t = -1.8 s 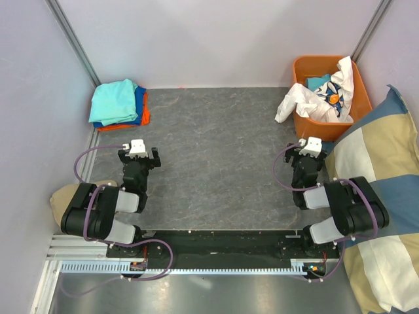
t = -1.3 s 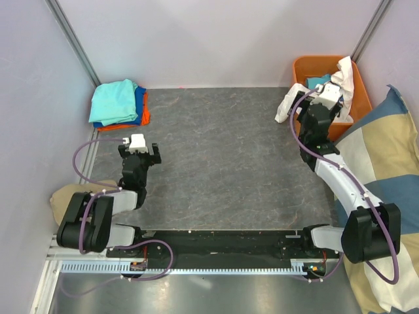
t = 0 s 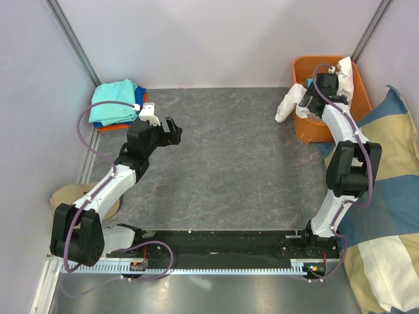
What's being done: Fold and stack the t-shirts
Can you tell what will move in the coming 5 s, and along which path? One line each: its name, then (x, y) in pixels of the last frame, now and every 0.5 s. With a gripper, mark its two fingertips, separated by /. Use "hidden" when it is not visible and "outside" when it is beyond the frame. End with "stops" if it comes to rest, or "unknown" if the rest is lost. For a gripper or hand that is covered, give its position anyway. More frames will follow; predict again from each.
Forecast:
white t-shirt with daisy print: (319, 98) (319, 97) (318, 93) (298, 74) (236, 102) (187, 152) (199, 166) (219, 163) (241, 160) (239, 159) (236, 157)
robot's left gripper: (161, 129)/(181, 129) (162, 131)/(182, 130) (164, 132)/(183, 132) (167, 135)/(186, 134) (169, 136)/(187, 135) (169, 142)/(188, 141) (176, 152)/(194, 152) (170, 158)/(189, 156) (169, 160)/(188, 158) (181, 159)/(186, 159) (182, 140)/(182, 140)
robot's right gripper: (307, 106)/(326, 115) (309, 109)/(309, 109) (315, 88)/(315, 88) (301, 22)/(301, 22) (206, 52)/(206, 52) (210, 107)/(210, 107) (228, 124)/(228, 124) (268, 113)/(268, 113) (273, 119)/(273, 119) (271, 124)/(271, 124) (279, 120)/(279, 120)

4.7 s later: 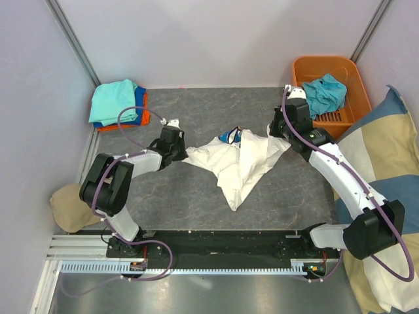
white t-shirt with daisy print: (239, 159) (228, 144) (221, 132) (222, 135) (224, 140) (224, 115) (221, 123) (217, 151) (208, 162) stops
robot's left gripper: (186, 153)/(186, 153) (170, 110)/(170, 110) (147, 113)/(147, 113) (134, 118)/(134, 118) (130, 119)/(130, 119) (119, 102)/(119, 102) (109, 102)/(109, 102) (121, 113)/(121, 113) (133, 121)/(133, 121) (138, 127)/(138, 127) (139, 129)/(139, 129)
robot's right gripper: (271, 125)/(271, 125) (286, 111)/(286, 111) (302, 108)/(302, 108) (311, 115)/(311, 115) (312, 118)/(312, 118) (324, 91)/(324, 91) (322, 97)/(322, 97) (297, 141)/(298, 141) (268, 138)/(289, 141) (206, 157)/(222, 149) (201, 157)/(214, 149)

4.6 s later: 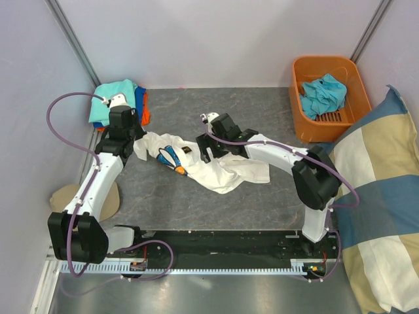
white t-shirt with daisy print: (205, 162) (205, 162) (205, 162) (211, 142) (218, 137) (189, 139) (161, 144) (196, 156) (211, 158) stops
robot's left gripper: (138, 127)/(138, 127) (139, 129)/(139, 129) (139, 130)/(139, 130) (137, 123)/(137, 123) (133, 115)/(133, 115) (107, 92)/(107, 92) (101, 57)/(101, 57) (197, 103)/(197, 103) (214, 84)/(228, 85) (172, 96)/(193, 92) (165, 175)/(178, 170)
robot's right gripper: (203, 158)/(218, 149) (200, 157)/(212, 150) (203, 155)/(203, 155) (220, 123)/(220, 123) (250, 103)/(250, 103) (224, 121)/(224, 121) (226, 125)/(226, 125) (247, 162)/(247, 162) (252, 158)/(252, 158) stops

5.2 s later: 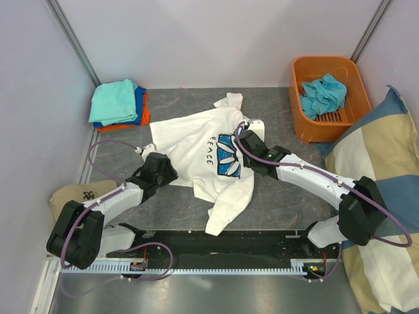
white t-shirt with daisy print: (210, 155) (210, 155) (210, 155) (211, 155) (212, 156) (213, 156) (213, 156) (213, 156) (213, 153) (213, 146) (212, 141)
robot's left gripper: (166, 177)/(176, 172) (166, 181)/(173, 177) (169, 180)/(174, 177) (174, 181)/(174, 181) (172, 182)/(172, 182) (172, 182)/(172, 182) (173, 182)/(173, 182) (174, 182)/(174, 182) (174, 181)/(174, 181) (164, 137)/(164, 137) (157, 134)/(157, 134)
robot's right gripper: (250, 157)/(250, 157) (250, 158)/(250, 158) (250, 159)/(250, 159) (250, 159)/(250, 159) (241, 160)/(264, 158) (210, 212)/(231, 201) (197, 230)/(215, 221) (205, 226)/(217, 221) (215, 222)/(215, 222) (255, 158)/(255, 158) (267, 145)/(267, 145)

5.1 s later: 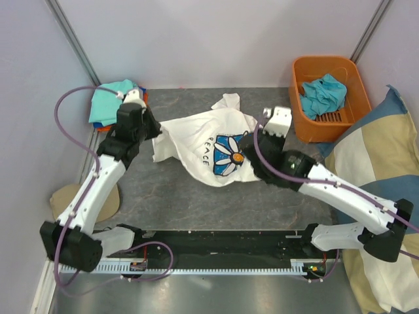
white t-shirt with daisy print: (212, 141) (213, 107) (223, 112) (236, 149) (228, 135) (217, 107) (237, 114) (235, 150) (217, 167) (214, 163) (214, 135)
robot's left gripper: (159, 124)/(159, 124) (149, 64)/(149, 64) (144, 82)/(144, 82) (135, 108)/(135, 108) (159, 90)/(159, 90) (149, 61)/(149, 61) (127, 73)/(127, 73) (98, 111)/(98, 111) (145, 84)/(145, 84) (159, 107)/(159, 107) (156, 81)/(156, 81)
robot's right gripper: (269, 134)/(269, 134) (285, 60)/(285, 60) (319, 53)/(319, 53) (348, 69)/(348, 69) (283, 69)/(283, 69) (295, 33)/(295, 33) (335, 48)/(335, 48) (404, 68)/(404, 68) (292, 69)/(292, 69) (264, 98)/(264, 98) (272, 64)/(272, 64)

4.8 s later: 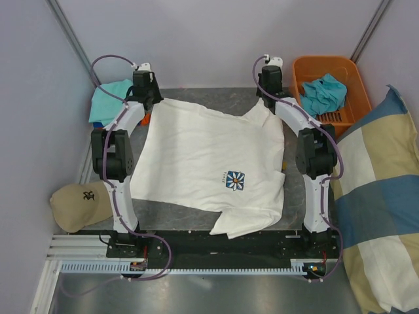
white t-shirt with daisy print: (213, 162) (215, 108) (228, 110) (250, 144) (230, 156) (216, 164) (212, 166) (211, 166) (211, 166) (214, 162) (218, 153)
robot's left gripper: (159, 96)/(159, 96) (139, 49)/(139, 49) (120, 88)/(120, 88) (92, 109)/(92, 109) (134, 75)/(134, 75) (155, 111)/(156, 111) (137, 93)/(156, 89) (161, 122)/(181, 119) (168, 140)/(188, 138) stops
robot's right gripper: (264, 88)/(264, 88) (297, 25)/(297, 25) (327, 48)/(327, 48) outside (296, 35)/(296, 35) (259, 92)/(265, 93) (255, 77)/(274, 78) (242, 115)/(262, 115) (240, 137)/(259, 136) (242, 130)/(260, 129) (246, 119)/(264, 116)

